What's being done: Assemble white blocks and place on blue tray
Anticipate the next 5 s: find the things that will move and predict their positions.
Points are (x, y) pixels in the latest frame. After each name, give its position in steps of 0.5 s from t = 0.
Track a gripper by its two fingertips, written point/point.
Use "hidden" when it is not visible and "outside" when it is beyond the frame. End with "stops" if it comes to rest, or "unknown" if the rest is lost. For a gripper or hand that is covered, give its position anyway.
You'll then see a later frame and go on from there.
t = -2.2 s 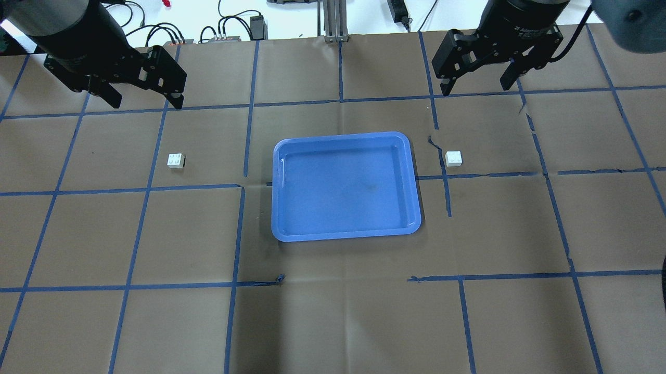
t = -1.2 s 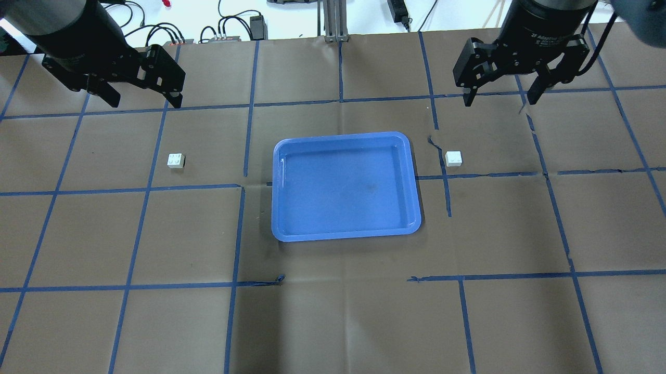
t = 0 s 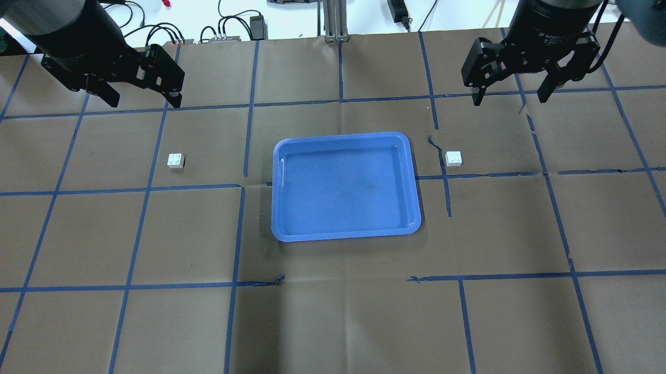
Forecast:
white studded block: (176, 161) (176, 161) (176, 161) (176, 161) (176, 161) (176, 161) (176, 161) (178, 159) (196, 155) (252, 161) (315, 175)
robot's left gripper: (119, 102)/(177, 102) (120, 102)/(177, 102) (123, 103)/(179, 102) (129, 105)/(174, 103) (138, 128)/(174, 128) (152, 149)/(185, 150) (162, 156)/(188, 157) (170, 157)/(183, 158) (202, 147)/(214, 150) (269, 143)/(278, 152) (317, 164)/(322, 176)
robot's right gripper: (478, 101)/(538, 99) (477, 99)/(537, 96) (479, 96)/(539, 93) (482, 100)/(538, 87) (486, 108)/(532, 82) (492, 108)/(520, 72) (499, 108)/(501, 67) (502, 113)/(491, 76) (490, 146)/(480, 112) (480, 171)/(471, 137) (471, 173)/(464, 140)

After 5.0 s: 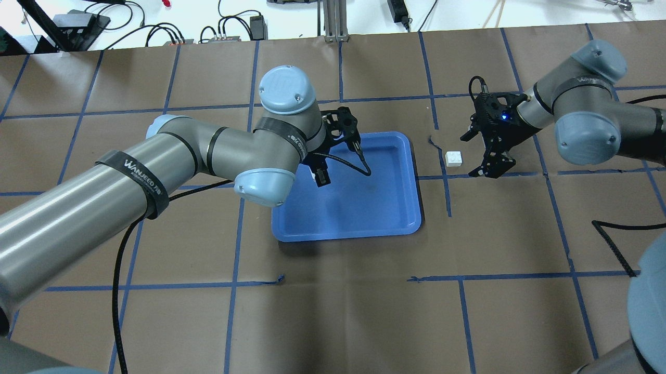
white studded block: (315, 175) (324, 184) hidden hidden hidden (338, 198) stops
white studded block: (454, 158) (454, 158) (454, 158) (453, 159) (453, 161) (456, 151) (449, 138) (420, 143) (389, 159) (368, 182) (360, 192)
robot's left gripper: (317, 164)/(322, 176) (337, 188)/(339, 201) (340, 191)/(341, 204) (340, 184)/(342, 208) (337, 169)/(339, 200) (289, 143)/(296, 179) (223, 134)/(260, 164) (198, 132)/(251, 136) (176, 128)/(231, 124) (171, 129)/(226, 124) (167, 126)/(223, 121)
robot's right gripper: (471, 173)/(464, 140) (467, 173)/(461, 141) (464, 175)/(459, 144) (462, 175)/(458, 148) (460, 169)/(457, 154) (462, 158)/(460, 146) (460, 144)/(458, 131) (422, 150)/(419, 136) (380, 172)/(379, 159) (368, 194)/(366, 180) (366, 199)/(365, 186)

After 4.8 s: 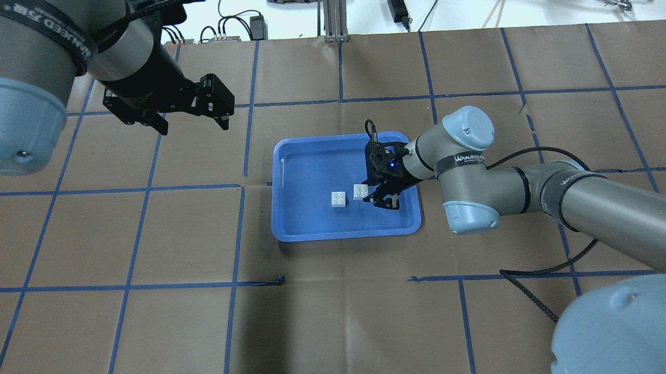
robot's left gripper: (169, 129)/(224, 124) (162, 122)/(218, 117) (158, 122)/(215, 117) stops
robot's right gripper: (367, 198)/(365, 185) (365, 200)/(365, 186) (360, 202)/(359, 189) (359, 203)/(359, 190) (358, 201)/(358, 188) (359, 202)/(359, 189) (358, 204)/(358, 191) (357, 207)/(356, 194) (357, 208)/(356, 193) (358, 212)/(357, 187) (366, 203)/(369, 169)

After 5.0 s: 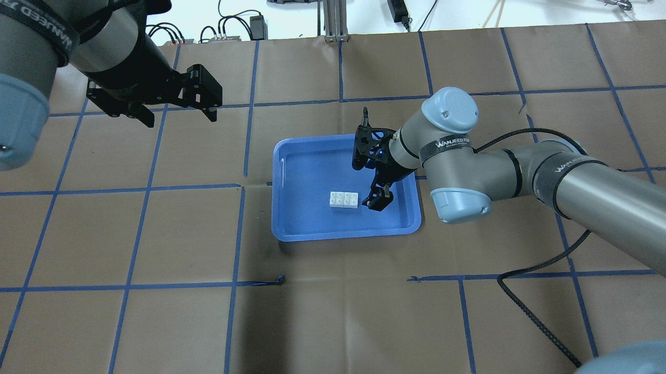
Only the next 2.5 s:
robot's right gripper: (366, 203)/(369, 169) (387, 182)/(399, 150) (434, 147)/(462, 122) (464, 124)/(513, 112) (474, 124)/(530, 117) (473, 126)/(530, 123)

